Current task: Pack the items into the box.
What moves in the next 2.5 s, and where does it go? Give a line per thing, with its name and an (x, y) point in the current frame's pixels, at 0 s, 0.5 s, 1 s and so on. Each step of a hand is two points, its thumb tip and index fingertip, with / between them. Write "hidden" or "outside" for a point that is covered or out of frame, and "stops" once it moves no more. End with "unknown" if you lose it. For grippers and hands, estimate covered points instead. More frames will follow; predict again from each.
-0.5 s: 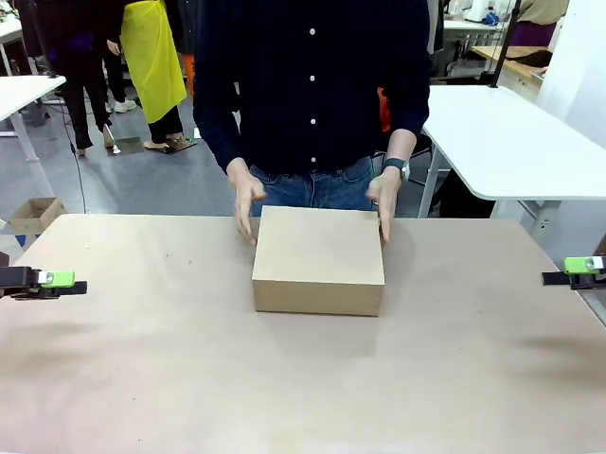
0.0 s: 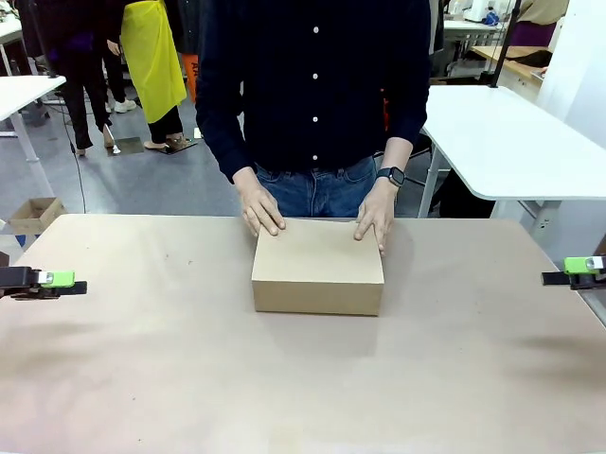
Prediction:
hand on the left: (279, 214)/(284, 228) (284, 217)/(286, 234) (281, 211)/(277, 219) (264, 200)/(255, 204) (261, 219)/(254, 233) (258, 219)/(252, 235)
hand on the right: (358, 220)/(357, 238) (351, 225)/(355, 239) (348, 211)/(356, 235) (344, 197)/(351, 204) (357, 222)/(365, 235) (359, 223)/(366, 236)

